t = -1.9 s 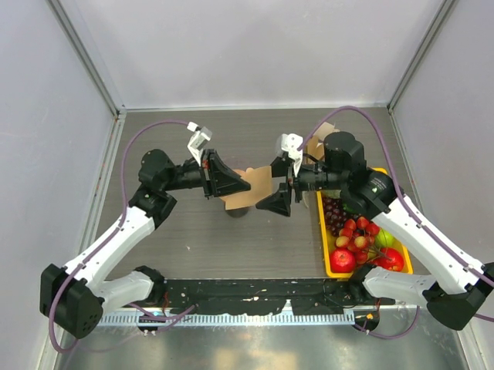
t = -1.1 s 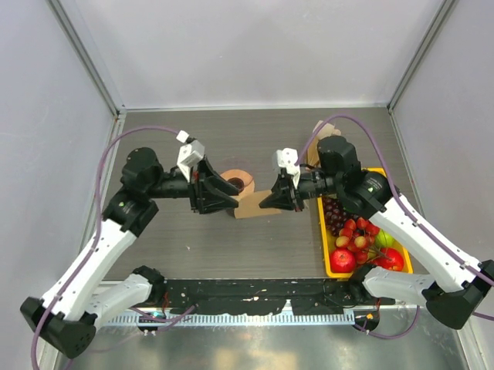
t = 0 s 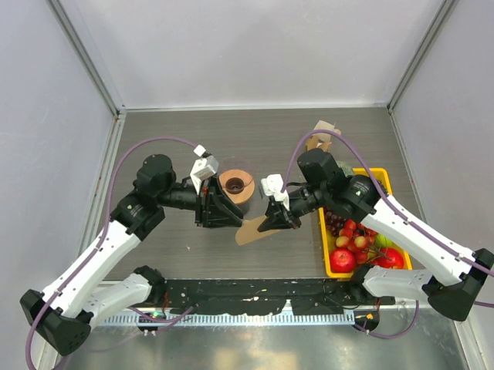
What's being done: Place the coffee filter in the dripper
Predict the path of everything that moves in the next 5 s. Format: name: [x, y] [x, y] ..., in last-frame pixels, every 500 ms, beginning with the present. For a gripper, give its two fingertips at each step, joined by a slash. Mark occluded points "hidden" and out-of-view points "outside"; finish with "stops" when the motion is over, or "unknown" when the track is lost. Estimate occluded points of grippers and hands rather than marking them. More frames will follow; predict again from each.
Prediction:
robot's left gripper: [244, 216]/[243, 223] [244, 221]/[244, 221] [246, 220]/[246, 220] [248, 219]/[248, 220] [247, 217]/[247, 217] [248, 219]/[248, 220] [248, 220]/[247, 221] [248, 221]/[248, 223] [242, 211]/[242, 214] [237, 217]/[234, 230] [243, 231]/[240, 239]
robot's right gripper: [258, 229]/[258, 229] [257, 229]/[257, 229] [257, 232]/[257, 231] [259, 233]/[258, 232] [260, 234]/[260, 233] [260, 233]/[259, 233] [258, 231]/[258, 230] [255, 225]/[255, 225] [257, 224]/[257, 224] [261, 231]/[261, 230] [260, 240]/[260, 240]

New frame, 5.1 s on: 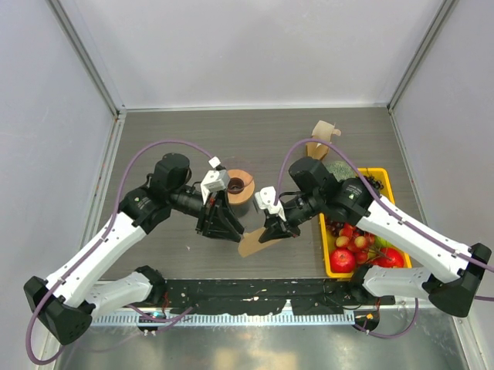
brown paper coffee filter: [258, 241] [257, 242] [257, 242] [256, 242] [255, 240] [254, 236] [254, 235] [255, 235] [256, 235] [256, 232] [256, 230]
robot's left gripper: [244, 231]/[241, 239] [245, 232]/[244, 237] [246, 232]/[246, 234] [247, 233]/[247, 233] [249, 232]/[249, 232] [250, 233]/[250, 233] [250, 227]/[249, 230] [247, 222]/[247, 230] [247, 219]/[247, 231] [245, 217]/[246, 231] [244, 215]/[245, 231]
robot's right gripper: [259, 240]/[259, 240] [259, 240]/[259, 240] [259, 240]/[258, 239] [259, 240]/[258, 239] [258, 239]/[258, 239] [256, 233]/[256, 232] [257, 232]/[257, 232] [258, 233]/[258, 232] [258, 233]/[258, 233] [257, 230]/[257, 230] [259, 227]/[259, 226]

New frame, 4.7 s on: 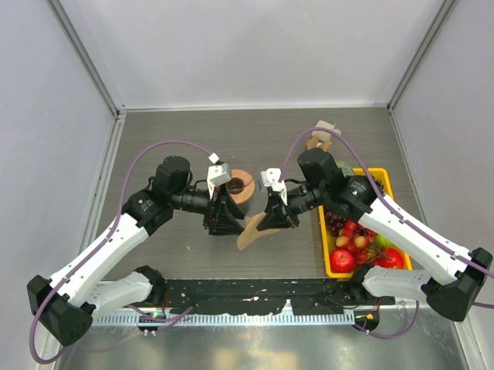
robot's left gripper: [244, 216]/[245, 231] [243, 215]/[245, 230] [247, 217]/[247, 221] [247, 219]/[247, 219] [247, 215]/[247, 222] [245, 213]/[246, 224] [245, 211]/[245, 226] [245, 213]/[245, 224] [247, 213]/[246, 226] stops
robot's right gripper: [258, 227]/[257, 227] [259, 228]/[259, 228] [257, 228]/[257, 228] [258, 229]/[258, 228] [259, 229]/[259, 228] [258, 229]/[258, 229] [258, 230]/[258, 230] [258, 232]/[257, 232] [260, 237]/[259, 237] stops

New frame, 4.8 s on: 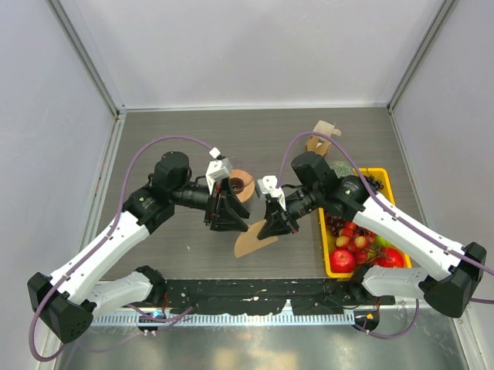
robot's left gripper: [250, 216]/[249, 228] [249, 220]/[248, 230] [248, 221]/[246, 235] [246, 224]/[245, 236] [245, 226]/[244, 238] [247, 219]/[245, 233] [249, 217]/[248, 228] [249, 216]/[249, 226] [249, 217]/[249, 228] stops

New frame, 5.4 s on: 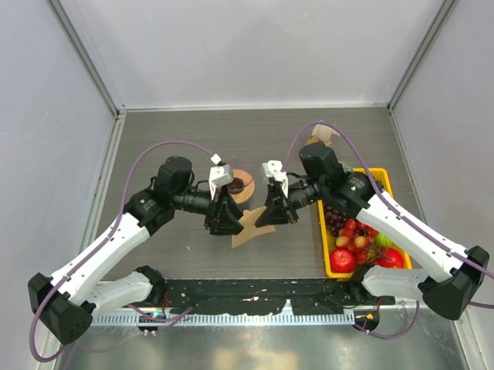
brown paper coffee filter: [252, 227] [252, 222] [250, 213] [250, 212] [249, 198] [247, 196] [244, 207] [240, 224] [238, 223] [237, 215] [237, 206]
robot's left gripper: [246, 218]/[246, 232] [244, 217]/[245, 230] [244, 210]/[246, 220] [249, 206]/[249, 214] [245, 202]/[245, 202] [244, 198]/[244, 199] [243, 204]/[243, 211] [245, 210]/[245, 220] [245, 215]/[246, 224] [249, 217]/[249, 220] [247, 208]/[247, 208]
robot's right gripper: [255, 224]/[255, 224] [257, 221]/[257, 220] [255, 212]/[255, 212] [254, 211]/[253, 210] [259, 220]/[256, 204] [257, 212]/[257, 212] [255, 229]/[255, 229] [255, 238]/[255, 237] [253, 236]/[253, 236] [252, 236]/[251, 232] [260, 221]/[264, 191]

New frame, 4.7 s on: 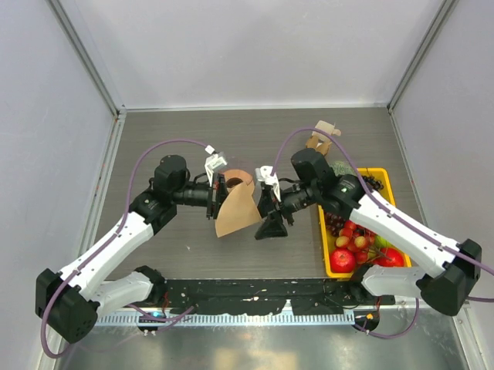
brown paper coffee filter: [238, 210] [237, 203] [238, 199] [238, 198] [238, 200] [239, 199] [241, 201] [243, 203] stops
robot's left gripper: [248, 214]/[248, 214] [248, 204]/[248, 204] [249, 201]/[249, 201] [249, 200]/[249, 200] [249, 203]/[249, 203] [249, 206]/[249, 207] [248, 205]/[249, 206] [247, 207]/[247, 207] [248, 211]/[248, 212] [247, 209]/[248, 213] [242, 205]/[243, 209]
robot's right gripper: [256, 236]/[253, 219] [258, 219]/[263, 188] [254, 214]/[257, 193] [255, 208]/[256, 198] [253, 218]/[258, 189] [251, 213]/[253, 200] [254, 209]/[255, 199] [255, 223]/[258, 191] [253, 223]/[254, 199] [254, 215]/[254, 204] [257, 214]/[257, 204]

